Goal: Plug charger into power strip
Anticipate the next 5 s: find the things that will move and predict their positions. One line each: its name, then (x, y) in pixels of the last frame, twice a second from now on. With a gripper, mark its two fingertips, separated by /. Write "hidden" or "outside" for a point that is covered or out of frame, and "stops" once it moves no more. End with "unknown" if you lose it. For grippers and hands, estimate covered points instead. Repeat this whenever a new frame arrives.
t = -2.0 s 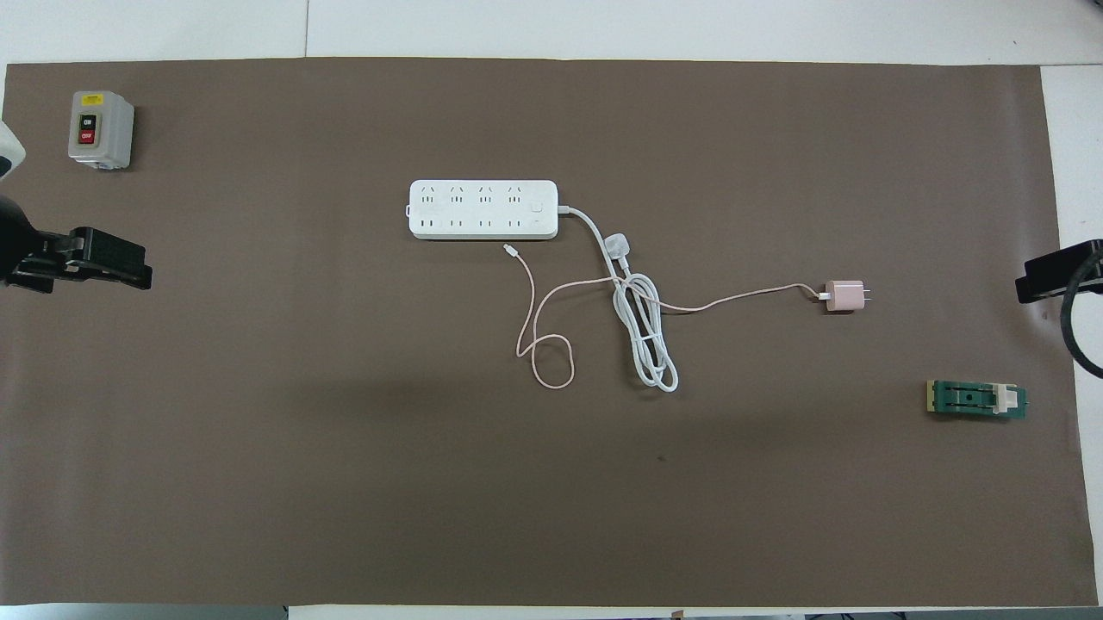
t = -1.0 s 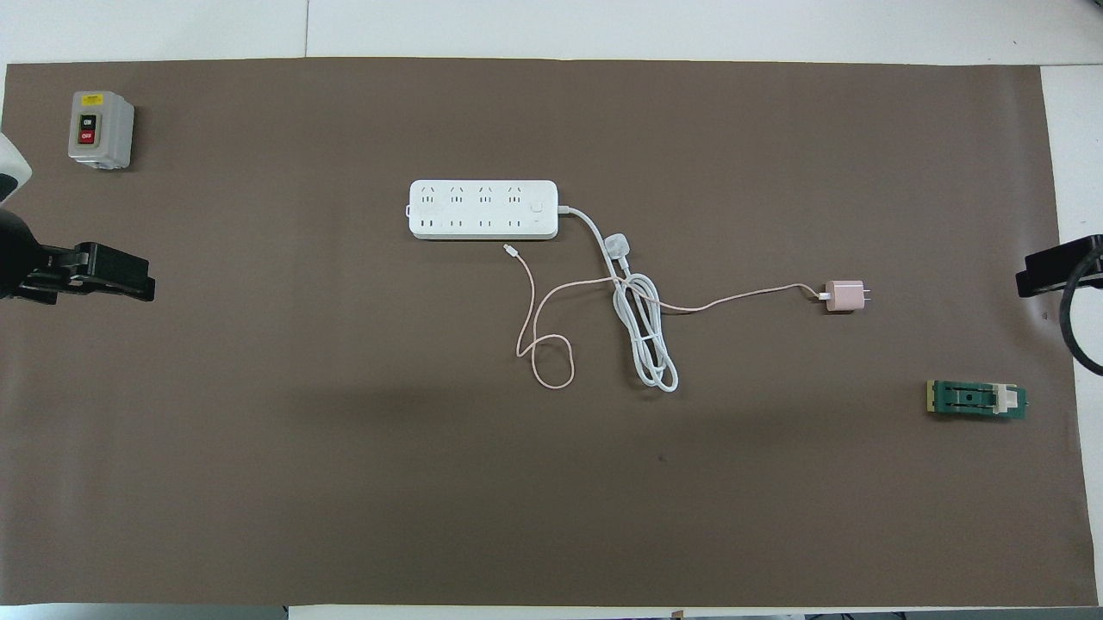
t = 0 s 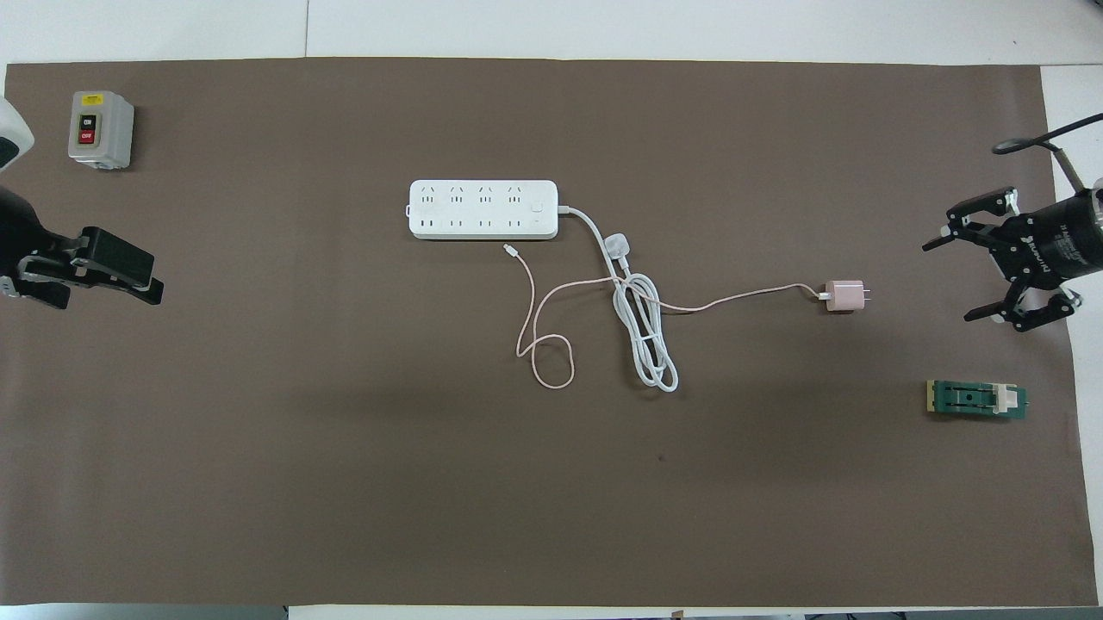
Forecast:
pink charger with cable: (844, 296) (844, 296) (844, 296) (844, 296) (844, 297) (832, 278) (771, 255) (630, 253) (538, 261) (513, 256) (500, 243)
robot's left gripper: (155, 293)/(66, 298) (256, 258)/(200, 275) (281, 194)/(271, 225) (320, 175)/(325, 205) (390, 223)/(390, 242) (422, 218)/(429, 235) (454, 223)/(461, 242) (474, 222)/(481, 242) (492, 229)/(497, 249) stops
robot's right gripper: (964, 311)/(925, 247) (890, 314)/(867, 254) (865, 323)/(846, 266) (859, 326)/(841, 271) (850, 311)/(841, 283) (843, 300)/(832, 271) (755, 266)/(743, 232) (620, 260)/(611, 224) (541, 278)/(533, 241) (512, 268)/(505, 232) (508, 258)/(501, 222)

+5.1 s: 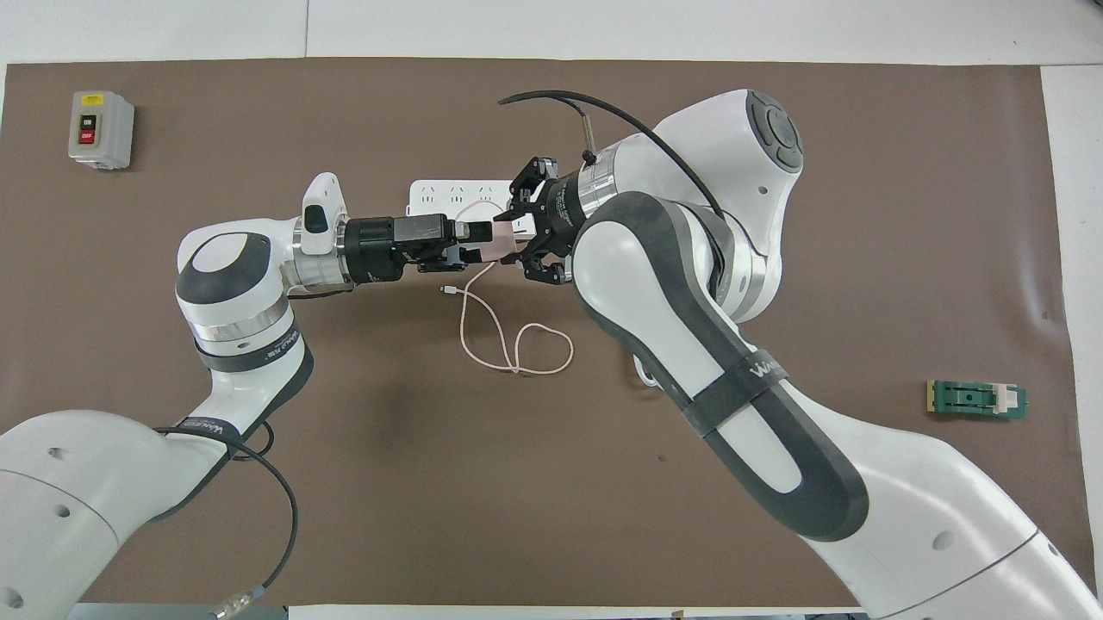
pink charger with cable: (496, 239) (496, 239) (492, 236) (475, 228) (387, 229) (223, 244) (125, 235) (106, 226) (99, 237) (92, 243) (175, 215)
robot's left gripper: (488, 228)/(494, 249) (501, 236)/(503, 244) (500, 235)/(502, 241) (482, 224)/(480, 229) (382, 223)/(371, 229) (232, 247)/(212, 251) (127, 244)/(105, 246) (117, 225)/(95, 228) (120, 234)/(95, 240) (101, 243)/(74, 250) (222, 202)/(199, 219)
robot's right gripper: (508, 257)/(501, 222) (508, 258)/(501, 222) (510, 256)/(506, 219) (584, 226)/(584, 154) (722, 244)/(704, 169) (855, 257)/(793, 201) (1003, 227)/(917, 216) outside/(1005, 261) outside/(1011, 296) outside/(1011, 296) outside/(1023, 295)

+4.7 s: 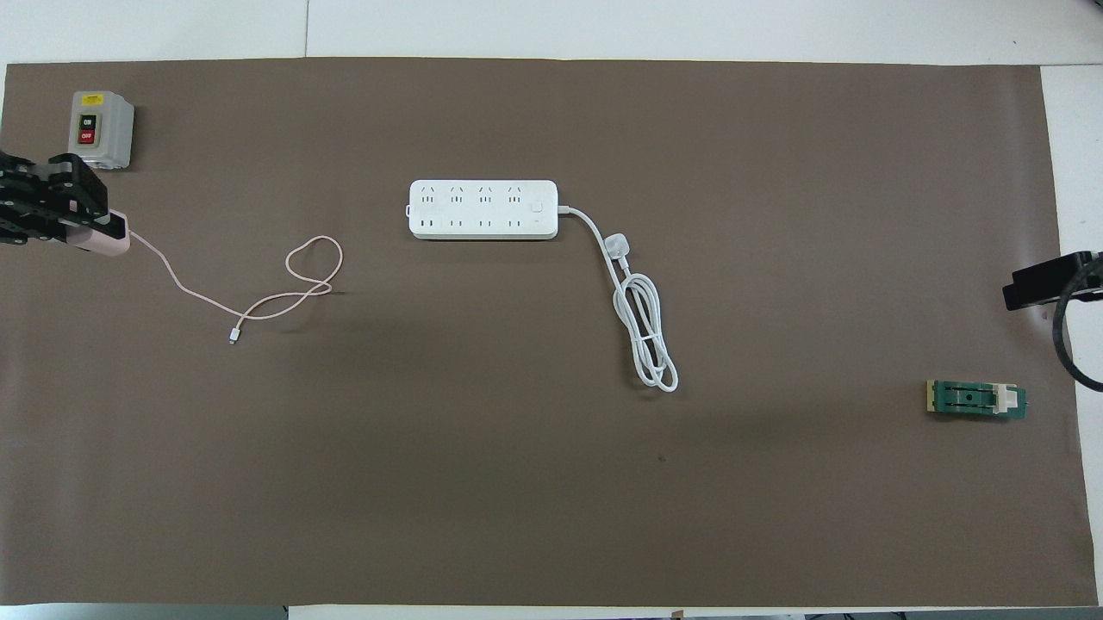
pink charger with cable: (100, 232) (242, 201) (341, 193) (383, 193) (402, 204) (416, 207) stops
robot's left gripper: (155, 219)/(129, 232) (271, 186)/(253, 206) (362, 178)/(354, 200) (392, 188)/(386, 209) (413, 201)/(407, 221) (422, 198)/(417, 218) stops

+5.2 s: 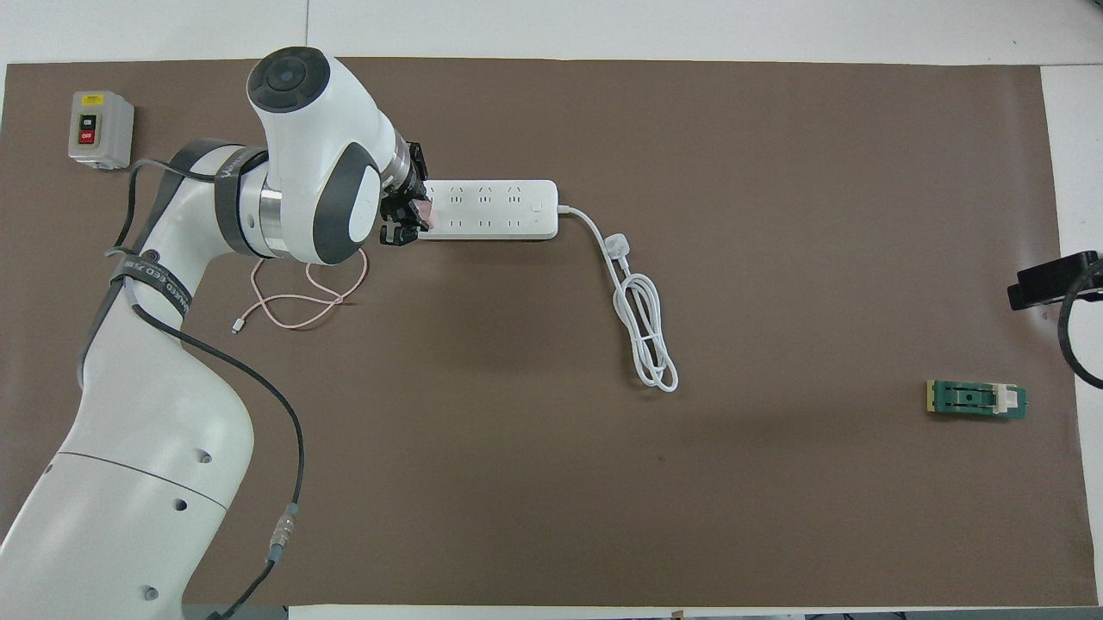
robot's left gripper: (424, 205)/(421, 225) (424, 206)/(421, 226) (427, 208)/(425, 228) (428, 209)/(426, 229) (428, 209)/(426, 229) (434, 212)/(432, 232) (434, 212)/(432, 232) (432, 214)/(430, 243) (427, 206)/(425, 263) stops

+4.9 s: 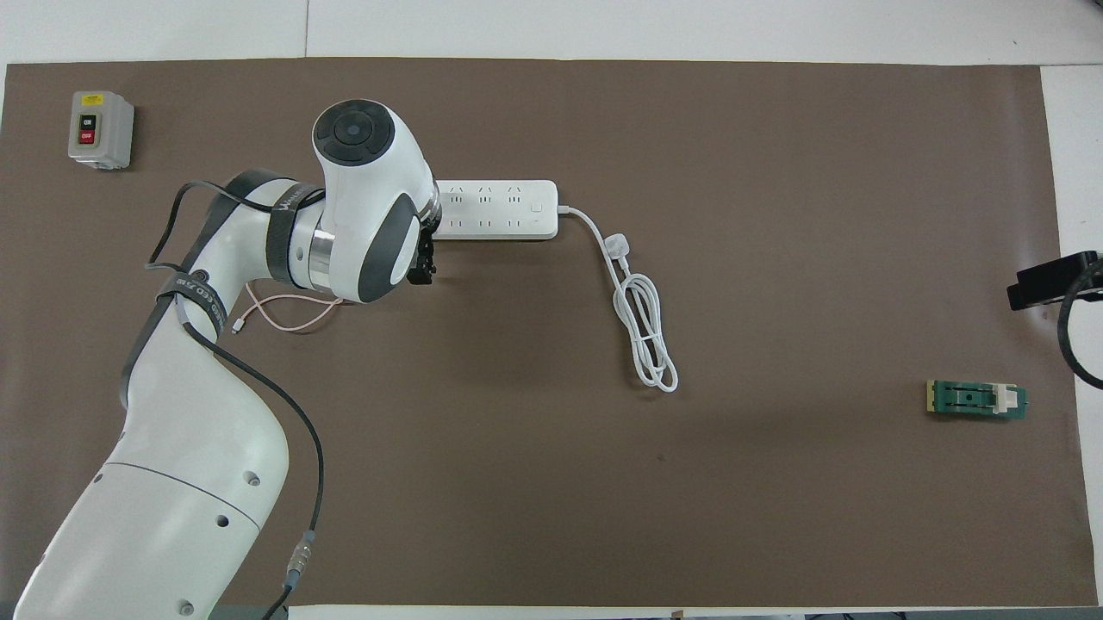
robot's left gripper: (430, 209)/(429, 266) (430, 203)/(429, 261) (423, 196)/(424, 254) (420, 198)/(422, 256) (394, 175)/(397, 239) (303, 155)/(277, 225) (99, 165)/(36, 224) (18, 227)/outside (43, 261)/outside (147, 261)/(61, 294) (117, 268)/(24, 286)

